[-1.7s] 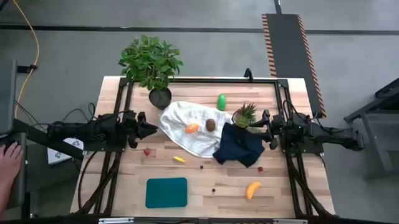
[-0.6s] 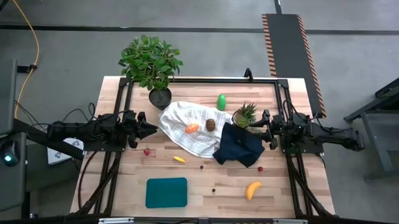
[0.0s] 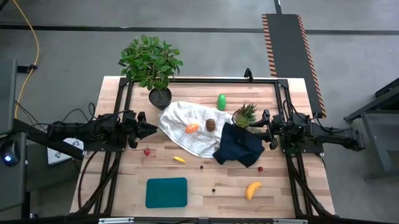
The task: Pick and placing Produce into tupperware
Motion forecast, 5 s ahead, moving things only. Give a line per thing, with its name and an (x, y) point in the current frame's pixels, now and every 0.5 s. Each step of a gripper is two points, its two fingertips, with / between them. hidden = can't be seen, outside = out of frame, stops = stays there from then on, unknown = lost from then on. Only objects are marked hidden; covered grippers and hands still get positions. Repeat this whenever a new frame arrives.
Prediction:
robot's left gripper: (158, 129)/(157, 131) (158, 129)/(157, 131) (158, 129)/(157, 131) (158, 129)/(157, 131) (158, 130)/(157, 130) (158, 129)/(157, 130) (158, 129)/(157, 130) (158, 129)/(157, 130) (158, 130)/(157, 130) (158, 129)/(157, 130) (139, 110)/(136, 111)
robot's right gripper: (251, 133)/(249, 126) (251, 133)/(249, 126) (251, 133)/(249, 126) (251, 133)/(249, 126) (253, 123)/(250, 123) (253, 117)/(250, 119) (251, 120)/(249, 121) (250, 121)/(249, 122) (255, 119)/(254, 119) (275, 108)/(274, 108) (293, 98)/(292, 97)

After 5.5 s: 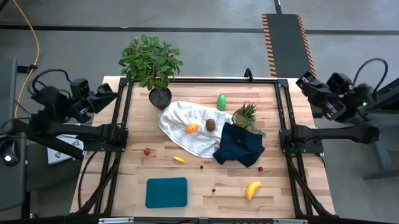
robot's left gripper: (121, 95)/(118, 97) (141, 103)/(140, 105) (151, 106)/(151, 109) (161, 110)/(162, 113) (163, 113)/(163, 116) (163, 115)/(163, 119) stops
robot's right gripper: (299, 85)/(297, 83) (254, 101)/(254, 100) (248, 122)/(249, 121) (246, 133)/(247, 133) (247, 143)/(251, 142) (250, 151)/(255, 149) (254, 162)/(261, 160) (257, 167)/(264, 166) stops

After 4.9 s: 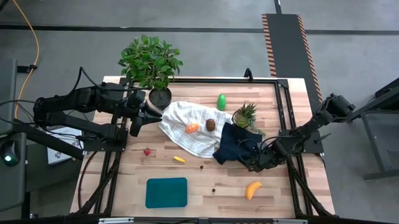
small red berry: hidden hidden hidden hidden hidden (209, 147) (200, 132) (198, 128) stops
robot's left gripper: (162, 116)/(162, 119) (162, 116)/(162, 120) (161, 117)/(161, 120) (161, 117)/(161, 120) (162, 114)/(162, 117) (168, 115)/(168, 118) (181, 121)/(181, 124) (185, 123)/(184, 127) (191, 120)/(190, 125) (193, 127)/(192, 132) (195, 125)/(194, 129)
robot's right gripper: (256, 169)/(263, 167) (257, 168)/(264, 167) (254, 171)/(261, 170) (256, 171)/(259, 170) (244, 172)/(246, 171) (210, 153)/(212, 151) (196, 134)/(197, 132) (196, 130)/(196, 128) stops

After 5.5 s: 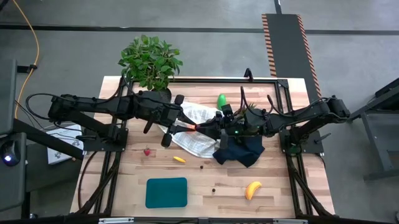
small red berry: (198, 126) (197, 126) (197, 125) (197, 125) (197, 125) (197, 125) (197, 125) (197, 125) (195, 126) (182, 133) (163, 149)
robot's left gripper: (196, 126)/(195, 130) (197, 127)/(196, 131) (197, 127)/(196, 131) (197, 127)/(196, 131) (198, 126)/(197, 131) (197, 128)/(197, 128) (198, 129)/(198, 129) (198, 129)/(198, 129) (198, 129)/(198, 129) (180, 135)/(180, 135) (158, 154)/(158, 154)
robot's right gripper: (195, 128)/(195, 126) (195, 127)/(195, 125) (195, 127)/(195, 125) (195, 127)/(195, 125) (195, 127)/(195, 125) (195, 127)/(195, 125) (195, 127)/(195, 125) (195, 127)/(195, 125) (195, 127)/(196, 122) (200, 119)/(200, 114) (214, 135)/(216, 130)

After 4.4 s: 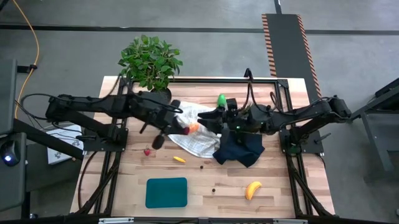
small red berry: (187, 130) (164, 146) (160, 164) (168, 189) hidden hidden hidden hidden hidden (178, 187) (178, 187)
robot's left gripper: (187, 134)/(187, 134) (161, 150)/(161, 150) (156, 170)/(156, 170) (162, 192)/(162, 192) (165, 193)/(165, 193) (165, 195)/(165, 195) (165, 195)/(165, 196) (165, 194)/(165, 196) (169, 180)/(169, 180) (165, 159)/(165, 159) (158, 156)/(158, 157)
robot's right gripper: (197, 119)/(198, 114) (212, 130)/(214, 125) (220, 148)/(222, 143) (227, 162)/(228, 156) (231, 168)/(232, 161) (231, 167)/(233, 160) (231, 166)/(233, 160) (232, 166)/(233, 159) (235, 174)/(236, 166) (225, 182)/(227, 175) (250, 190)/(250, 182)

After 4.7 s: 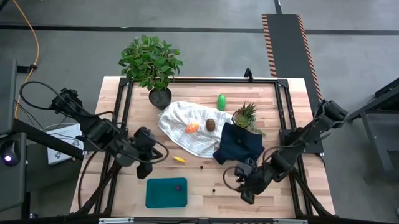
yellow toy banana bunch: hidden hidden hidden hidden hidden hidden hidden hidden hidden (237, 189) (218, 179)
robot's left gripper: (162, 156)/(162, 156) (156, 157)/(156, 158) stops
robot's right gripper: (236, 190)/(237, 182) (254, 190)/(252, 182) (255, 189)/(249, 179) (256, 196)/(250, 186) (256, 199)/(250, 189) (256, 194)/(251, 184) (253, 195)/(248, 185) (252, 194)/(248, 184) (251, 192)/(248, 185) (245, 193)/(243, 187) (219, 183)/(219, 177)

